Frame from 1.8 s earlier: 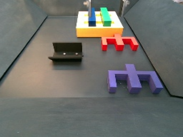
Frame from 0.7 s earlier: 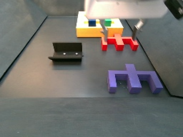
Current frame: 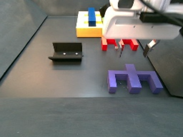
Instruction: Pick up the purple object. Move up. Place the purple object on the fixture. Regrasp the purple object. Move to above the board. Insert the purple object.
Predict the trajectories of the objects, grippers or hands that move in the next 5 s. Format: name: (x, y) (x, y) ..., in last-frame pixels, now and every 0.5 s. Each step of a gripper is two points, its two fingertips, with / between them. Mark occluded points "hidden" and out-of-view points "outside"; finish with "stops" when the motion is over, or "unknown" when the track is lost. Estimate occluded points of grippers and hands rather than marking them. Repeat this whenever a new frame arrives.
purple three-pronged block: (133, 79) (133, 79) (133, 79) (135, 78) (136, 78) (134, 75) (132, 67) (127, 58) (110, 49) (97, 41) (88, 34)
gripper: (119, 55)/(143, 56) (119, 64)/(142, 64) (119, 70)/(142, 70) (126, 69)/(136, 69) (126, 68)/(136, 69) (125, 69)/(135, 69) (127, 59)/(138, 59) (116, 48)/(128, 49) (104, 40)/(115, 41) (93, 32)/(103, 34) (85, 24)/(95, 25)

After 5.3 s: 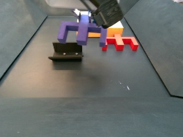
purple three-pronged block: (83, 31) (74, 29) (68, 28) (65, 34) (65, 40) (65, 43) (65, 46) stops
gripper: (79, 21)/(89, 21) (71, 18)/(81, 19) (64, 17)/(74, 17) (59, 21)/(69, 21) (59, 27)/(69, 27) (60, 33)/(69, 33) (54, 31)/(75, 31) (52, 27)/(74, 27) (49, 28)/(71, 28) (50, 30)/(72, 29) (53, 28)/(75, 27)

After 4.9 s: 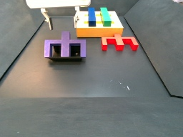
purple three-pronged block: (65, 46) (65, 46) (65, 46) (65, 46) (65, 46) (65, 46) (65, 46) (65, 46) (65, 45) (64, 44) (56, 16)
gripper: (52, 29)/(74, 28) (54, 28)/(77, 27) (56, 30)/(78, 30) (56, 34)/(77, 34) (58, 38)/(79, 39) (56, 38)/(77, 39) (59, 39)/(72, 39) (62, 39)/(71, 39) (60, 39)/(70, 39) (59, 38)/(69, 38) (52, 5)/(63, 5)

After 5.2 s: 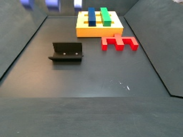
purple three-pronged block: (52, 1) hidden hidden hidden hidden hidden hidden (98, 1) (98, 3) (98, 6) (98, 7)
gripper: outside outside outside outside outside outside outside outside outside outside (94, 1)/(101, 0)

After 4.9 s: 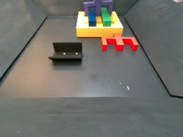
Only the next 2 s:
purple three-pronged block: (98, 7) (98, 7) (99, 8) (98, 10) (98, 11)
gripper: (94, 1)/(101, 0) (94, 1)/(100, 1) (95, 1)/(101, 1) (94, 3)/(101, 2) (94, 6)/(101, 6)

